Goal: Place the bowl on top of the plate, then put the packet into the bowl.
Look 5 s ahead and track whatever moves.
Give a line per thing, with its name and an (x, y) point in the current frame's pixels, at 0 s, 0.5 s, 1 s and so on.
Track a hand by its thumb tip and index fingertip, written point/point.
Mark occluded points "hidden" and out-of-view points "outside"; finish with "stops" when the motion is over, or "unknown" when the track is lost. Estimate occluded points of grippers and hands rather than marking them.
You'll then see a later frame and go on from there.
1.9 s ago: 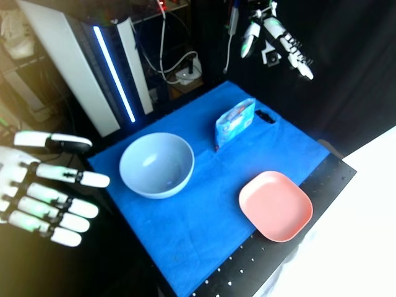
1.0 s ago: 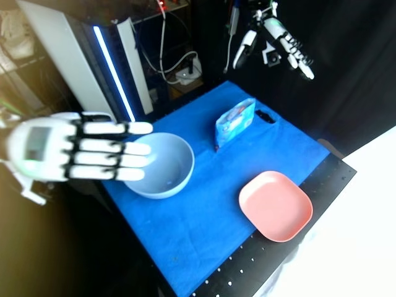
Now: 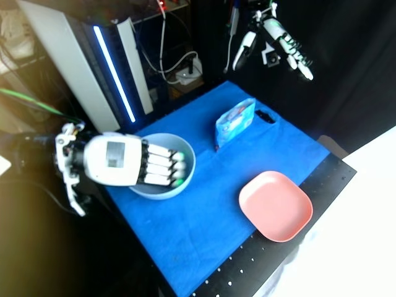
light blue bowl: (158, 166) (155, 171) (152, 176) (150, 180) (159, 179) (162, 181) (158, 178) (157, 167) (169, 166) stops
left robot hand: (138, 142)/(183, 157) (140, 143)/(173, 157) (143, 143)/(163, 157) (146, 144)/(156, 158) (154, 141)/(164, 154) (160, 139)/(172, 152) (159, 139)/(173, 153) (156, 136)/(175, 153) (158, 124)/(194, 150) (151, 129)/(189, 154) (144, 135)/(184, 158)

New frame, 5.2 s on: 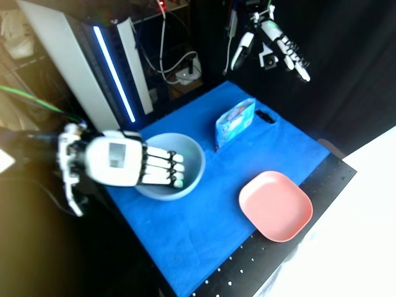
light blue bowl: (168, 166) (171, 163) (163, 167) (164, 180) (180, 175) (212, 171) (253, 185) (272, 195) (274, 201) (277, 200) (279, 199)
left robot hand: (141, 137)/(182, 159) (147, 142)/(173, 157) (159, 135)/(171, 153) (155, 142)/(170, 157) (168, 136)/(180, 150) (199, 126)/(212, 140) (243, 140)/(254, 155) (264, 150)/(276, 166) (268, 159)/(283, 175) (268, 158)/(285, 174) (264, 152)/(285, 171)

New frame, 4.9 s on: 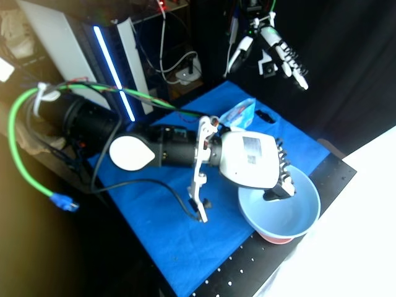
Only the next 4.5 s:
blue tissue packet: (235, 123) (235, 123) (235, 123) (235, 123) (235, 123) (238, 123) (263, 94) (275, 103) (279, 139) (283, 176)
left robot hand: (266, 155)/(283, 173) (255, 141)/(294, 163) (226, 103)/(297, 117) (171, 106)/(220, 120) (154, 116)/(190, 136) (153, 118)/(189, 143) (153, 125)/(187, 150) (153, 130)/(187, 155) (155, 135)/(189, 157) (157, 140)/(191, 159)
right robot hand: (228, 73)/(288, 76) (227, 74)/(288, 77) (230, 77)/(290, 82) (226, 93)/(280, 106) (222, 113)/(255, 140) (238, 111)/(241, 131) (260, 82)/(268, 102) (269, 85)/(287, 107) (269, 110)/(303, 137) (268, 135)/(318, 166)

